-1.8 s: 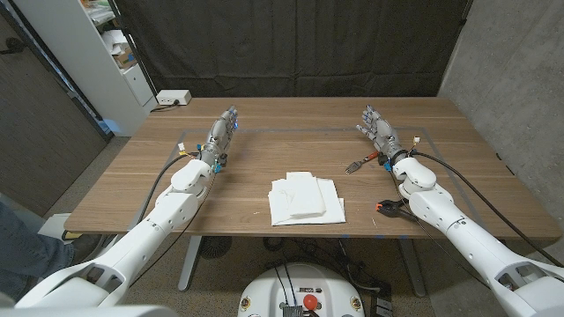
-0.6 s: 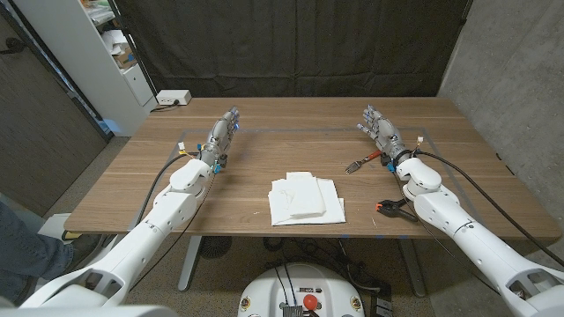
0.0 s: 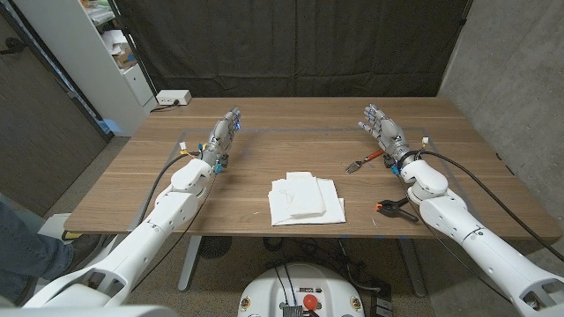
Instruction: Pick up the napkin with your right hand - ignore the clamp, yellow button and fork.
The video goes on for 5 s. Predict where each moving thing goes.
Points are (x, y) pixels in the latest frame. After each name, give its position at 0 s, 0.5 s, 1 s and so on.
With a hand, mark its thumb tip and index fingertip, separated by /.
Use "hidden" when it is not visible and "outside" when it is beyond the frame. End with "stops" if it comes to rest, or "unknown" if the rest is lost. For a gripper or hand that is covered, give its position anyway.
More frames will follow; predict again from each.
right robot hand: (360, 124)/(371, 105) (359, 121)/(372, 103) (359, 120)/(368, 102) (357, 118)/(367, 100) (356, 117)/(364, 99) (354, 117)/(362, 99) (353, 117)/(360, 98) (350, 118)/(357, 98) (345, 119)/(351, 100) (340, 121)/(345, 104) (336, 123)/(338, 108)

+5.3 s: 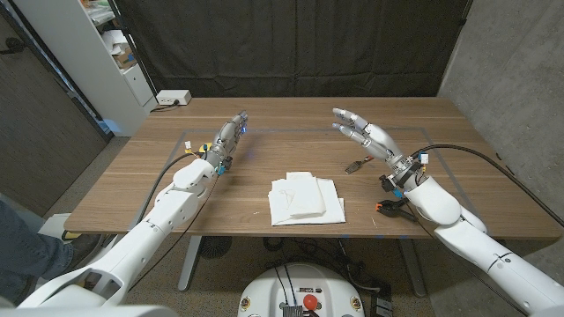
left robot hand: (237, 117)/(244, 112) (239, 118)/(246, 113) (239, 117)/(246, 111) (240, 116)/(247, 110) (240, 115)/(247, 108) (241, 114)/(249, 107) (243, 113)/(251, 107) stops
right robot hand: (333, 125)/(334, 110) (330, 138)/(325, 115) (326, 146)/(319, 120) (321, 153)/(314, 125) (316, 160)/(309, 131) (312, 169)/(304, 139) (310, 179)/(300, 147) (308, 185)/(298, 154) (306, 191)/(296, 161) (305, 197)/(293, 168) (303, 202)/(291, 173)

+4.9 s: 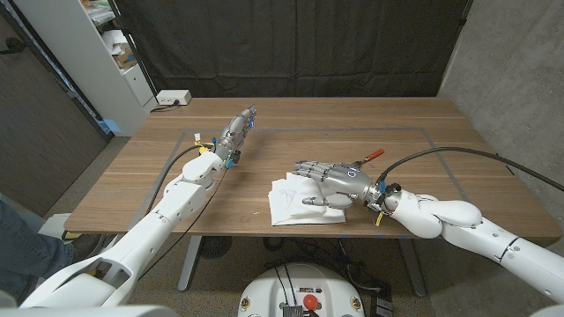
right robot hand: (303, 201)/(292, 172) (301, 205)/(290, 176) (299, 208)/(287, 179) (297, 211)/(286, 183) (296, 215)/(284, 187) (294, 219)/(282, 193) (292, 220)/(281, 198) (290, 217)/(283, 198) (290, 213)/(283, 199) (290, 210)/(283, 200) (287, 207)/(282, 201)

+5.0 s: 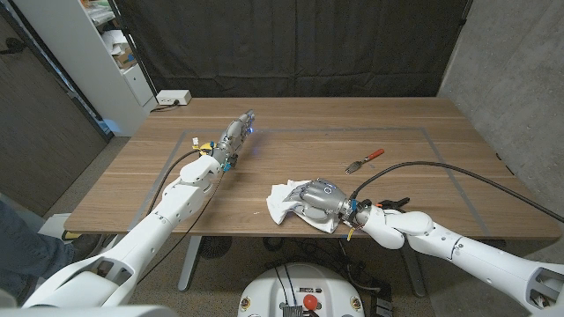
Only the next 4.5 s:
white paper napkin: (303, 203) (302, 203) (300, 200) (300, 194) (300, 187) (300, 180) (298, 175) (297, 170) (296, 164) (295, 159)
right robot hand: (287, 207)/(282, 201) (285, 206)/(279, 202) (284, 201)/(277, 197) (284, 194)/(276, 190) (284, 187)/(276, 183) (285, 179)/(277, 175) (284, 173)/(275, 169) (283, 168)/(273, 163) (282, 161)/(272, 156) (281, 156)/(271, 151)

